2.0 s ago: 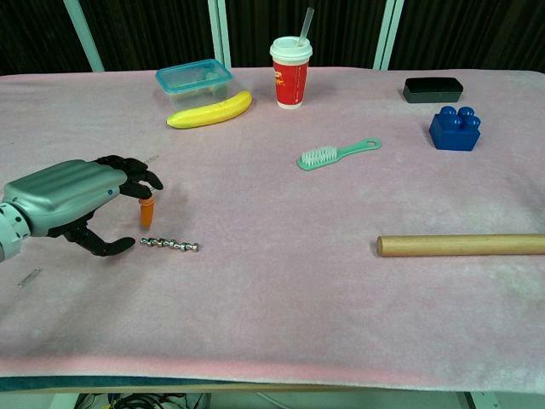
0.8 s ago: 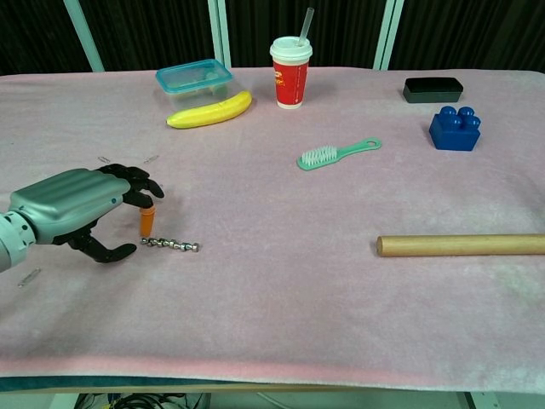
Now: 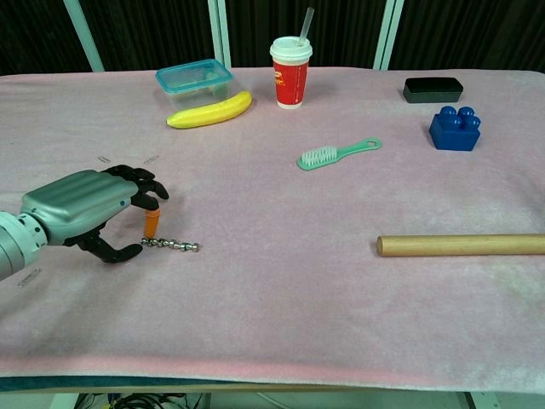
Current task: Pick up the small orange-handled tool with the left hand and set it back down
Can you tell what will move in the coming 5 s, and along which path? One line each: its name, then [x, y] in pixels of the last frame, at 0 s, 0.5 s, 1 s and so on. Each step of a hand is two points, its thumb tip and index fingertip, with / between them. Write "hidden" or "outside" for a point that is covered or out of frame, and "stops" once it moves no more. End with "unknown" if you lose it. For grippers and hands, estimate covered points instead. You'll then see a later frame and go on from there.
silver magnetic bead stick: [169, 245] [172, 245] [169, 243] [157, 215] [151, 177] [148, 145] [129, 158] [136, 170] [140, 152] [131, 115] [128, 133]
metal paper clip: hidden hidden hidden [153, 188] [153, 188] [153, 188] [153, 188] [155, 189] [159, 170] [152, 134] [149, 148]
left robot hand: [142, 247]/[149, 238] [147, 245]/[152, 239] [146, 236]/[150, 231] [135, 202]/[138, 198] [132, 162]/[137, 158] [134, 126]/[139, 124] [117, 139]/[121, 136] [123, 153]/[128, 150] [125, 133]/[129, 131] [116, 97]/[120, 94] [113, 118]/[116, 115]

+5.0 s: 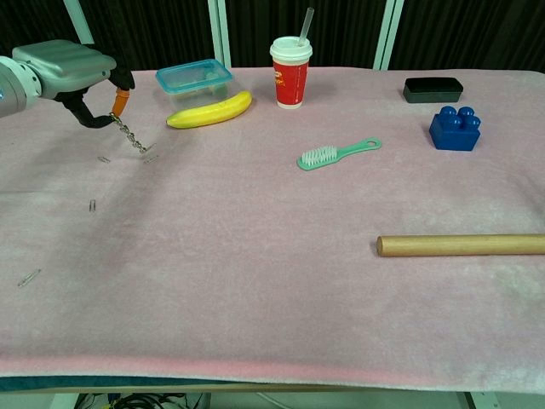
silver magnetic bead stick: [128, 133] [131, 135] [116, 113] [67, 122] [73, 132] [87, 137] [91, 126] [97, 126] [105, 169] [90, 181] [82, 178]
metal paper clip: [149, 148] [150, 149] [137, 129] [89, 139] [92, 148] [104, 153] [112, 142] [121, 143] [129, 187] [114, 199] [105, 196]
metal paper clip: [151, 159] [150, 151] [135, 129] [87, 139] [90, 148] [102, 152] [109, 141] [118, 142] [126, 187] [111, 197] [101, 194]
metal paper clip: [104, 159] [104, 159] [104, 159] [104, 159] [104, 159] [105, 159] [110, 149] [118, 152] [125, 197] [109, 208] [102, 204]
left robot hand: [113, 118]/[116, 115] [118, 121]/[120, 117] [101, 97]/[104, 94] [51, 106]/[55, 103] [59, 116]/[62, 114] [73, 122]/[77, 119] [77, 111]/[80, 107] [81, 110]/[85, 107] [89, 153]/[93, 149] [76, 164]/[80, 161] [67, 161]/[71, 158]

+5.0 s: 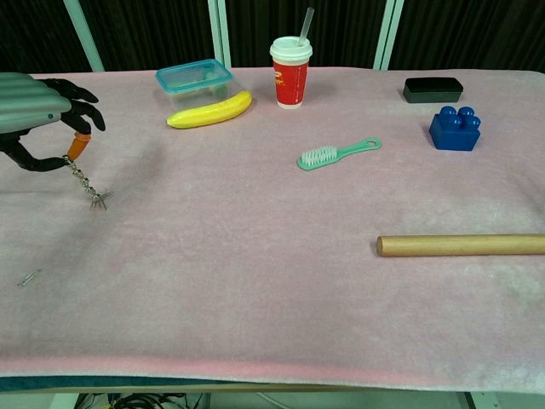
silver magnetic bead stick: [82, 178] [78, 171] [67, 172] [42, 199] [23, 225] [10, 239] [4, 249] [7, 251] [11, 239] [50, 207] [105, 180]
metal paper clip: [105, 196] [102, 188] [94, 192] [71, 221] [54, 246] [41, 260] [33, 270] [35, 273] [41, 259] [82, 226] [136, 196]
metal paper clip: [101, 194] [100, 187] [90, 189] [67, 218] [50, 243] [37, 256] [30, 266] [33, 268] [38, 255] [79, 223] [132, 195]
metal paper clip: [102, 204] [100, 197] [90, 201] [66, 231] [47, 258] [33, 272] [26, 282] [28, 285] [33, 271] [75, 238] [131, 208]
metal paper clip: [94, 204] [92, 197] [82, 200] [56, 230] [37, 256] [23, 270] [16, 280] [19, 282] [26, 268] [69, 236] [126, 207]
metal paper clip: [29, 278] [29, 278] [29, 278] [29, 278] [29, 278] [29, 278] [28, 278] [29, 278] [32, 267] [74, 234] [130, 205]
left robot hand: [67, 161]/[71, 158] [64, 154]/[67, 152] [49, 155]/[53, 152] [22, 182]/[27, 179] [4, 208]/[8, 204] [0, 222]/[1, 217] [0, 232]/[0, 227] [0, 234]/[0, 230] [0, 221]/[0, 217] [31, 188]/[35, 185] [85, 164]/[89, 160]

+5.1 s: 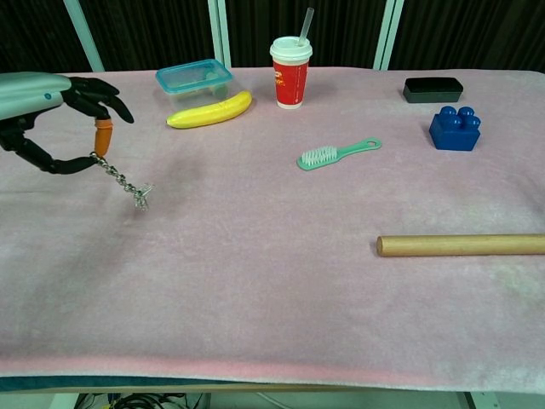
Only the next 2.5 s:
silver magnetic bead stick: [116, 175] [156, 175] [155, 187] [132, 202] [114, 218] [111, 221]
metal paper clip: [146, 191] [184, 187] [184, 198] [161, 210] [140, 221] [136, 223]
metal paper clip: [143, 189] [180, 187] [179, 197] [156, 209] [135, 218] [131, 220]
metal paper clip: [143, 202] [183, 199] [182, 209] [158, 220] [137, 229] [133, 231]
metal paper clip: [138, 201] [178, 198] [177, 208] [154, 220] [133, 230] [129, 232]
metal paper clip: [141, 199] [181, 196] [180, 205] [157, 217] [136, 228] [132, 230]
left robot hand: [96, 159]/[100, 155] [137, 161]/[139, 157] [137, 175]/[140, 170] [105, 188]/[118, 174] [67, 201]/[104, 161] [12, 153]/[50, 107]

